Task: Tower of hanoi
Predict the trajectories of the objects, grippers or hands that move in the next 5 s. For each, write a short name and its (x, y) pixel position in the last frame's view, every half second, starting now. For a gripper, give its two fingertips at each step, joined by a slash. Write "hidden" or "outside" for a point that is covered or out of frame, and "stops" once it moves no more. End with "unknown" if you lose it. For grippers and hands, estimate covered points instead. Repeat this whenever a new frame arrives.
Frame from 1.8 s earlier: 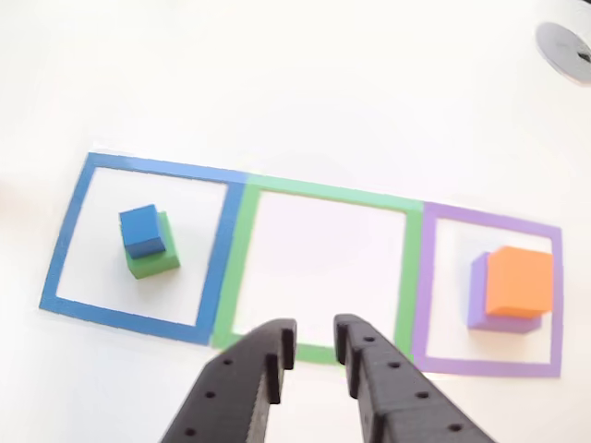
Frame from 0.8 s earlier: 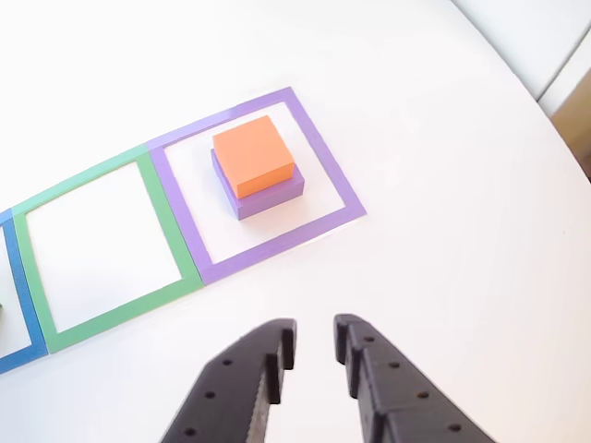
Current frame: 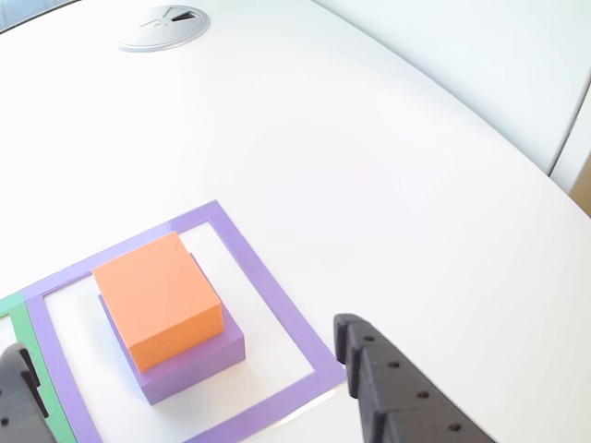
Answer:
orange block: (159, 302) (162, 334) (171, 359) (203, 354) (235, 350) (253, 342) stops
small blue cube: hidden hidden hidden hidden hidden hidden hidden hidden (12, 344) (74, 263) (99, 203)
green cube: hidden hidden hidden hidden hidden hidden hidden hidden (13, 356) (80, 276) (111, 216)
black robot gripper: (18, 346)/(344, 317) (8, 353)/(344, 317) (6, 357)/(344, 317) (33, 346)/(344, 317) (61, 334)/(344, 317) (140, 322)/(344, 317) (159, 319)/(344, 317) stops

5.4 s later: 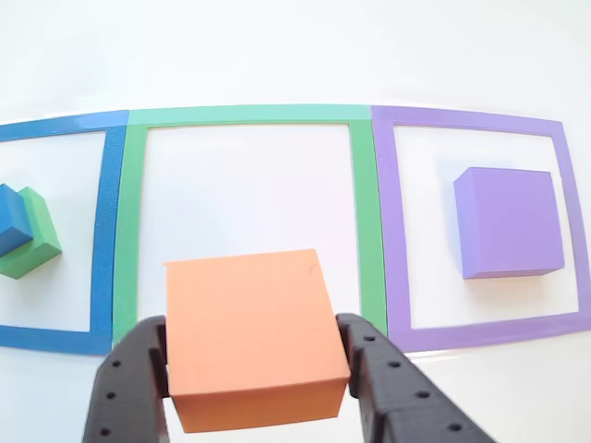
orange block: (256, 341) (256, 341) (256, 341) (256, 341) (254, 367) (273, 369) (326, 260) (350, 255) (387, 245) (443, 312) (489, 441)
small blue cube: (0, 221) hidden hidden hidden hidden (2, 315) (111, 205) (187, 197) (221, 173) (202, 212) (187, 342)
green cube: (22, 234) hidden hidden hidden hidden (24, 336) (124, 223) (192, 213) (223, 190) (208, 235) (194, 374)
black robot gripper: (159, 319)/(344, 317) (159, 319)/(344, 317) (159, 319)/(344, 317) (159, 319)/(344, 317) (97, 327)/(344, 317) (198, 320)/(344, 317) (274, 321)/(344, 317) (287, 322)/(344, 317) (269, 321)/(344, 317) (114, 325)/(344, 317) (70, 331)/(344, 317)

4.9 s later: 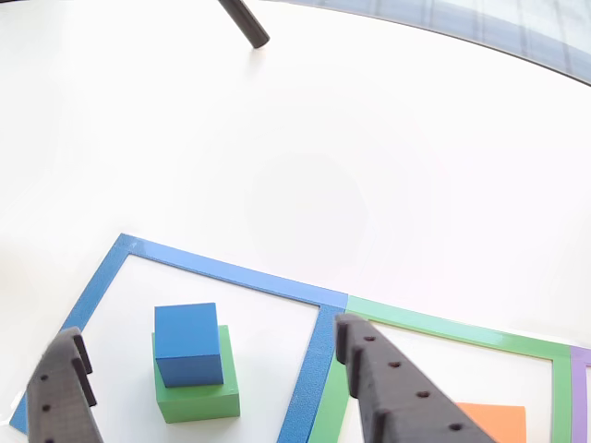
orange block: (484, 441) (511, 441) (559, 441) (586, 441) (589, 441) (589, 441) (570, 441) (455, 419) (315, 317) (222, 285) (118, 334)
small blue cube: (188, 344) (181, 331) (207, 353) (234, 353) (260, 340) (284, 328) (289, 326) stops
green cube: (195, 375) (190, 371) (214, 396) (237, 397) (260, 385) (282, 375) (282, 383) (229, 397) (127, 282) (57, 286) hidden
black robot gripper: (71, 330)/(344, 317) (65, 332)/(344, 317) (66, 332)/(344, 317) (100, 327)/(344, 317) (159, 321)/(344, 317) (220, 319)/(346, 317) (232, 318)/(346, 317) stops

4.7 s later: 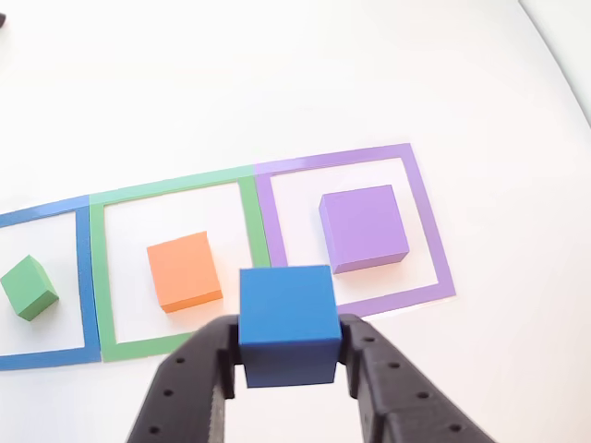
orange block: (185, 272) (74, 375) (0, 441) (0, 441) (0, 441) (0, 441) (64, 406) (224, 314) (352, 258) (429, 294) (489, 363)
small blue cube: (289, 326) (289, 326) (289, 326) (289, 326) (289, 328) (291, 343) (337, 344) (443, 297) (526, 281) (569, 339) (589, 399)
green cube: (30, 288) hidden hidden hidden hidden hidden hidden hidden (174, 213) (246, 218) (256, 269)
black robot gripper: (232, 318)/(346, 317) (232, 318)/(346, 317) (232, 318)/(346, 317) (232, 318)/(346, 317) (231, 318)/(346, 317) (183, 320)/(345, 317) (149, 324)/(344, 317) (235, 323)/(344, 317) (287, 322)/(344, 317) (216, 323)/(344, 317) (101, 327)/(344, 317)

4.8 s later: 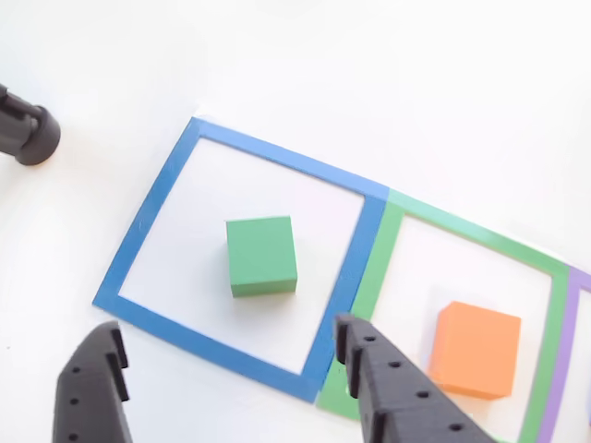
orange block: (474, 351) (513, 381) (552, 412) (589, 441) (589, 441) (589, 441) (589, 441) (589, 441) (474, 373) (327, 286) (260, 226)
small blue cube: (589, 399) hidden hidden hidden hidden hidden hidden hidden hidden (513, 296) (444, 213)
green cube: (261, 257) (248, 286) (235, 316) (223, 346) (233, 348) (243, 349) (271, 358) stops
black robot gripper: (110, 325)/(344, 317) (87, 329)/(344, 317) (65, 333)/(344, 317) (42, 338)/(344, 317) (72, 332)/(344, 317) (101, 326)/(344, 317) (191, 317)/(344, 317) stops

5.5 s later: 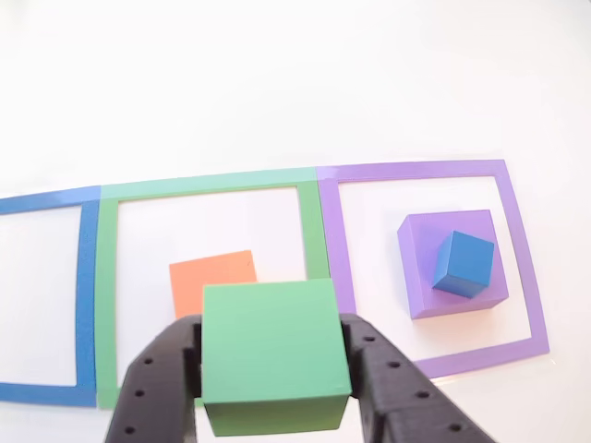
orange block: (216, 301) (224, 343) (231, 385) (243, 412) (262, 407) (279, 390) (278, 409) (258, 425) (234, 325) (141, 235) (77, 310)
small blue cube: (464, 264) (505, 299) (547, 334) (585, 357) (589, 354) hidden hidden (569, 401) (453, 293) (320, 167) (249, 217)
green cube: (275, 357) (275, 357) (275, 357) (275, 357) (275, 357) (275, 357) (271, 379) (248, 424) (216, 322) (123, 227) (60, 303)
black robot gripper: (195, 318)/(346, 317) (195, 318)/(346, 317) (195, 318)/(346, 317) (195, 318)/(346, 317) (195, 318)/(346, 317) (195, 318)/(346, 317) (157, 321)/(345, 317) (136, 325)/(344, 317) (269, 321)/(344, 317) (268, 322)/(344, 317) (174, 322)/(344, 317)

